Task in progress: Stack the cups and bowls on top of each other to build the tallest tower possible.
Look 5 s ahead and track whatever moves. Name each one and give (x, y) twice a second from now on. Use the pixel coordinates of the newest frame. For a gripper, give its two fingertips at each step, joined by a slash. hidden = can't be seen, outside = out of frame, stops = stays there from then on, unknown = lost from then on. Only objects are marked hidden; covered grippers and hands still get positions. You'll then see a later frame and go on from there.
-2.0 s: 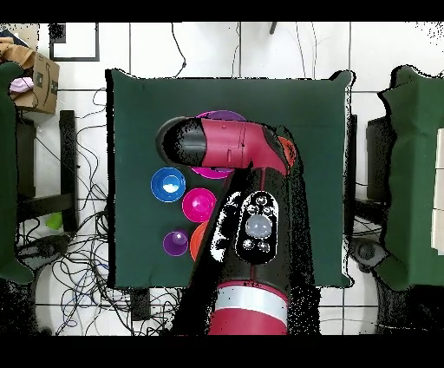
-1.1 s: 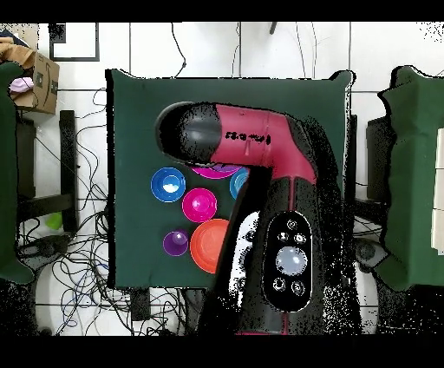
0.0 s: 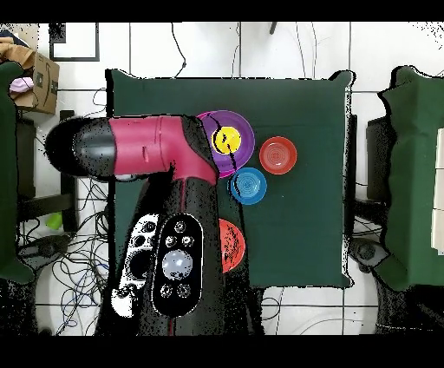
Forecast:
gripper: (149, 142)/(165, 146) (148, 145)/(163, 150) (158, 150)/(172, 155) (157, 159)/(170, 163) (153, 163)/(166, 168) (161, 159)/(174, 164) (163, 160)/(175, 164) (155, 160)/(167, 164) (156, 158)/(168, 163) (162, 160)/(173, 165) (159, 164)/(170, 168)

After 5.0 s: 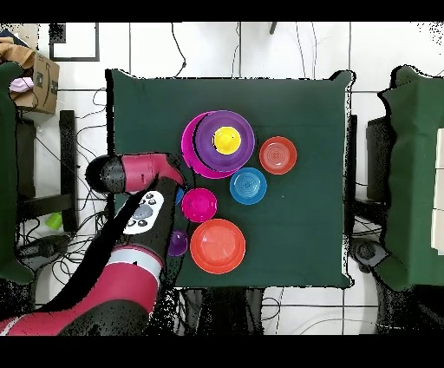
dark blue bowl: (167, 188) (167, 192) (167, 195) (165, 197) (164, 197) (164, 197) hidden hidden hidden hidden hidden
gripper: (158, 164)/(169, 168) (152, 166)/(163, 171) (151, 169)/(163, 174) (153, 174)/(165, 179) (152, 172)/(164, 177) (153, 173)/(165, 178) (157, 181)/(169, 186) (162, 188)/(173, 193) (163, 189)/(174, 195) (160, 190)/(171, 195) (156, 190)/(167, 195)

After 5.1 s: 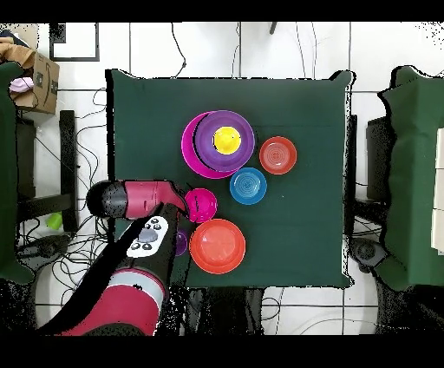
dark blue bowl: hidden (161, 194) (157, 193) (157, 193) (157, 193) (156, 193) (149, 191) (150, 190) (152, 192) (154, 192) hidden
gripper: (155, 189)/(166, 195) (149, 189)/(160, 195) (144, 189)/(156, 194) (142, 187)/(154, 193) (140, 184)/(152, 190) (141, 186)/(153, 192) (137, 190)/(148, 196) (128, 191)/(139, 196) (129, 187)/(141, 193) (141, 182)/(152, 188) (143, 181)/(154, 187)

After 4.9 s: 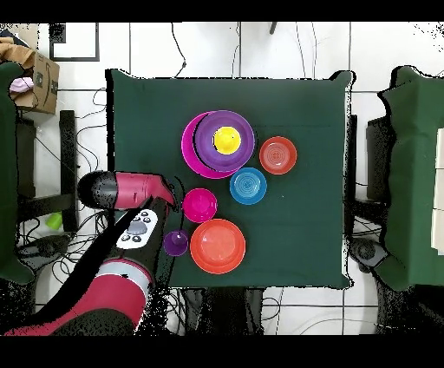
dark blue bowl: hidden (157, 192) (157, 192) (159, 192) (165, 192) (169, 192) hidden (162, 197) hidden hidden (231, 147)
gripper: (144, 181)/(155, 187) (140, 183)/(151, 188) (142, 184)/(153, 189) (147, 184)/(156, 188) (156, 183)/(156, 183) (157, 182)/(157, 182) (163, 183)/(163, 183) (160, 188)/(160, 188) (155, 180)/(155, 180) (175, 149)/(175, 149) (212, 137)/(212, 137)

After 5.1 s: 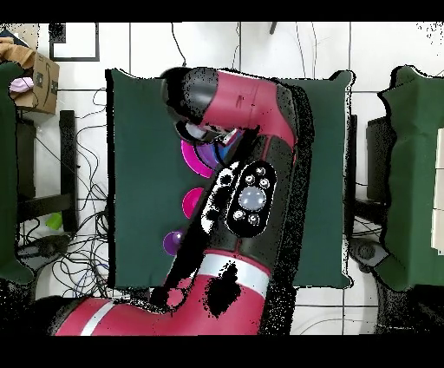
dark blue bowl: (231, 147) (242, 141) (239, 138) (239, 138) (237, 138) (230, 138) stops
gripper: (226, 136)/(226, 136) (231, 137)/(231, 137) (229, 131)/(229, 131) (229, 130)/(229, 130) (228, 130)/(228, 130) (220, 129)/(220, 129) stops

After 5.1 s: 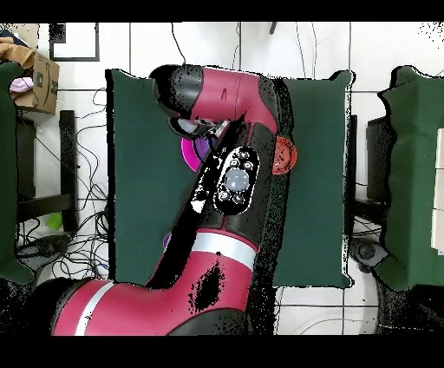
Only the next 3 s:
gripper: (219, 129)/(219, 129) (219, 129)/(219, 129) (214, 124)/(225, 132) (214, 122)/(226, 130) (212, 121)/(224, 129) (207, 121)/(220, 130) (209, 115)/(223, 126)

